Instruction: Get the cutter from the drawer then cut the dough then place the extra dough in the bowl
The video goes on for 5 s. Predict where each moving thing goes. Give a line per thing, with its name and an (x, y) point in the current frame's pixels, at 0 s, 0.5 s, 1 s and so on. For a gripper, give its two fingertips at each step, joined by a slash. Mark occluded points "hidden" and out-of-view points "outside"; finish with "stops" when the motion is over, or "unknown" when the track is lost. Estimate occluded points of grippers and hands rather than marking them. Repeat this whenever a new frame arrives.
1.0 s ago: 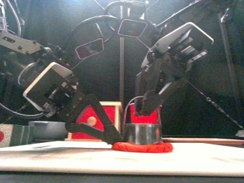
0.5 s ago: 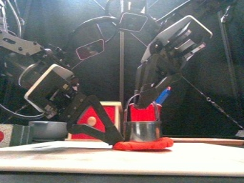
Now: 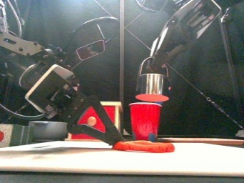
metal dough cutter: (153, 81) (193, 120) (198, 130) stops
red dough: (144, 146) (146, 141) (143, 146) (143, 146) (143, 146) (143, 146) (114, 88) (84, 76) (71, 95) (57, 114) (49, 125)
robot's left gripper: (109, 129)/(110, 131) (115, 113)/(118, 112) (118, 111)/(123, 109) (121, 122)/(127, 122) (120, 130)/(126, 131) (121, 131)/(124, 132) (109, 63)/(111, 59) (74, 65)/(78, 64) (53, 93)/(58, 93) (49, 101)/(61, 96) (50, 100)/(62, 92)
robot's right gripper: (156, 63)/(152, 67) (193, 100)/(188, 101) (201, 108)/(187, 112) (195, 94)/(182, 100) (200, 93)/(184, 100) (200, 93)/(185, 100) (200, 93)/(185, 101) (199, 92)/(184, 100) (195, 89)/(180, 97) (189, 84)/(176, 93) (184, 80)/(171, 89)

